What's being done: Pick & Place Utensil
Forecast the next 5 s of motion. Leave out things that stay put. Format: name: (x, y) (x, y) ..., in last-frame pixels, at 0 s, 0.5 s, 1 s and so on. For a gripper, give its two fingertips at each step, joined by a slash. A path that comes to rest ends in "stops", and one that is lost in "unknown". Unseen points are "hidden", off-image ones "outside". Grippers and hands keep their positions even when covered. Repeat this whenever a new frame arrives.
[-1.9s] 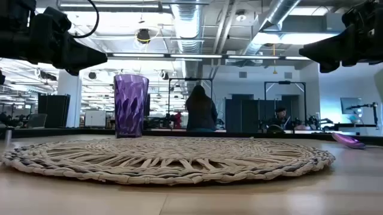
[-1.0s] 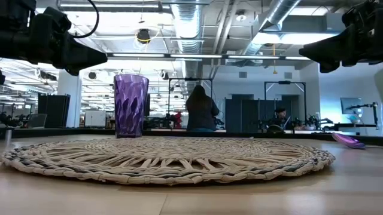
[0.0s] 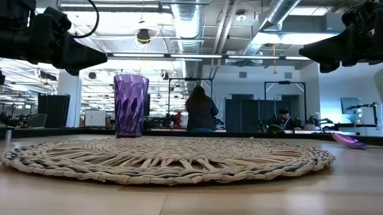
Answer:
robot's left gripper: (106, 60)/(105, 57) (106, 60)/(105, 57) (106, 60)/(105, 57) (106, 60)/(105, 57) (106, 60)/(105, 57) (106, 59)/(104, 55) (106, 55)/(104, 51) (108, 31)/(105, 24) (136, 17)/(132, 9) (147, 24)/(144, 19) (148, 22)/(145, 16)
robot's right gripper: (304, 48)/(300, 52) (304, 48)/(300, 52) (304, 48)/(300, 52) (304, 48)/(300, 52) (304, 48)/(300, 52) (304, 48)/(300, 52) (303, 50)/(299, 51) (310, 13)/(305, 20) outside/(311, 3) outside outside

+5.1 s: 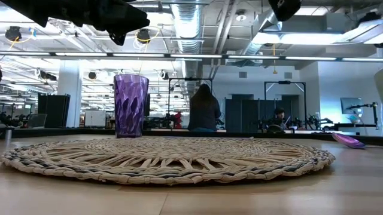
pale green bowl: (381, 87) (381, 87) (380, 85) (357, 73) (263, 43) (219, 60) (189, 90) (183, 106) stops
robot's right gripper: outside outside/(382, 43) outside outside (236, 58)/(236, 59) (201, 71)/(201, 71) (187, 104)/(187, 105) (188, 98)/(187, 101) (190, 70)/(190, 73) (237, 64)/(235, 66) (286, 88)/(286, 91)

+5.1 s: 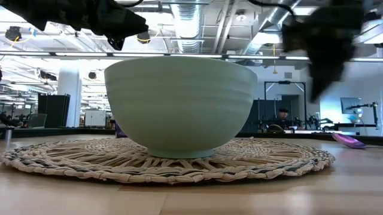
iridescent spoon: (363, 143) (363, 143) (364, 142) (365, 142) (366, 142) (310, 46) (254, 9) (234, 22) (238, 41) (241, 60) (242, 68)
robot's left gripper: (147, 26)/(144, 20) (147, 26)/(144, 20) (147, 26)/(144, 20) (147, 26)/(144, 20) (147, 25)/(144, 19) (142, 16)/(137, 8) (128, 22)/(123, 17) (114, 14)/(114, 14) (129, 49)/(128, 49) (131, 52)/(130, 51) (128, 46)/(128, 46)
robot's right gripper: (310, 100)/(311, 103) (365, 137)/(368, 137) (377, 139)/(382, 139) outside outside (331, 67)/(331, 68) (261, 5)/(261, 6) (240, 14)/(240, 16) (236, 67)/(236, 68) (232, 74)/(234, 78) (231, 74)/(232, 78)

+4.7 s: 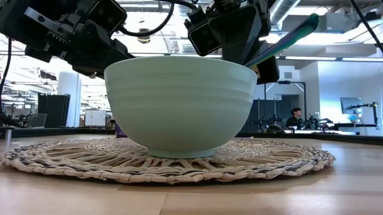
iridescent spoon: (242, 68) (242, 69) (242, 68) (246, 74) (250, 80) (253, 85) stops
robot's left gripper: (130, 51)/(130, 51) (126, 60)/(125, 60) (129, 62)/(129, 62) (130, 61)/(130, 61) (136, 28)/(136, 27) (154, 13)/(152, 9) (160, 24)/(160, 18) (74, 76)/(76, 70) outside outside outside
robot's right gripper: (232, 75)/(233, 77) (230, 75)/(231, 78) (232, 74)/(234, 79) (231, 75)/(233, 80) (205, 39)/(206, 44) (212, 14)/(211, 17) (206, 32)/(205, 33) (209, 49)/(209, 50) (208, 48)/(208, 50) (205, 44)/(205, 45) (206, 46)/(205, 48)

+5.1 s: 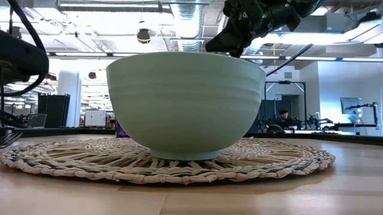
pale green bowl: (186, 105) (186, 105) (186, 105) (186, 105) (186, 105) (186, 105) (186, 105) (184, 104) (194, 101) (200, 95) (205, 92)
iridescent spoon: (253, 85) (253, 85) (253, 85) (253, 85) (253, 85) (253, 85) (253, 85) (249, 85) (265, 82) (264, 87) (265, 92)
black fork: (6, 141) (9, 146) (33, 105) (85, 56) (126, 18) (121, 26) (116, 39) (89, 59) (102, 48) (119, 41) (126, 45)
robot's left gripper: outside outside outside outside outside outside outside (75, 28)/(77, 24) (96, 26)/(99, 22) (106, 14)/(109, 10) (118, 21)/(121, 16)
robot's right gripper: (206, 46)/(206, 48) (205, 44)/(205, 45) (204, 42)/(204, 44) (205, 44)/(205, 45) (206, 28)/(206, 28) (193, 41)/(193, 41) (186, 57)/(186, 57) (188, 61)/(188, 61) (184, 83)/(184, 83) (190, 93)/(190, 93) (191, 95)/(191, 95)

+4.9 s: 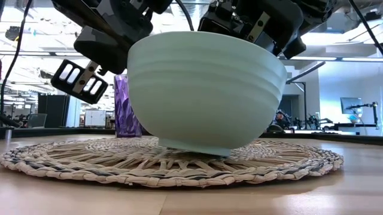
pale green bowl: (206, 92) (203, 94) (202, 95) (194, 103) stops
iridescent spoon: (265, 93) (263, 90) (262, 89) (262, 83) stops
black fork: (126, 45) (124, 47) (121, 48) (104, 57) stops
robot's left gripper: (115, 19)/(118, 14) (118, 23)/(124, 13) (123, 26)/(129, 16) (123, 26)/(129, 16) (131, 13)/(135, 2) outside (176, 19)/(175, 14) (168, 50)/(168, 47) (147, 51)/(146, 49) (142, 75)/(141, 71) (141, 76)/(140, 72)
robot's right gripper: (191, 95)/(191, 95) (191, 94)/(191, 94) (190, 93)/(190, 93) (190, 63)/(190, 63) (196, 32)/(196, 32) outside (188, 13)/(188, 14) (190, 29)/(190, 34) (192, 33)/(191, 38) stops

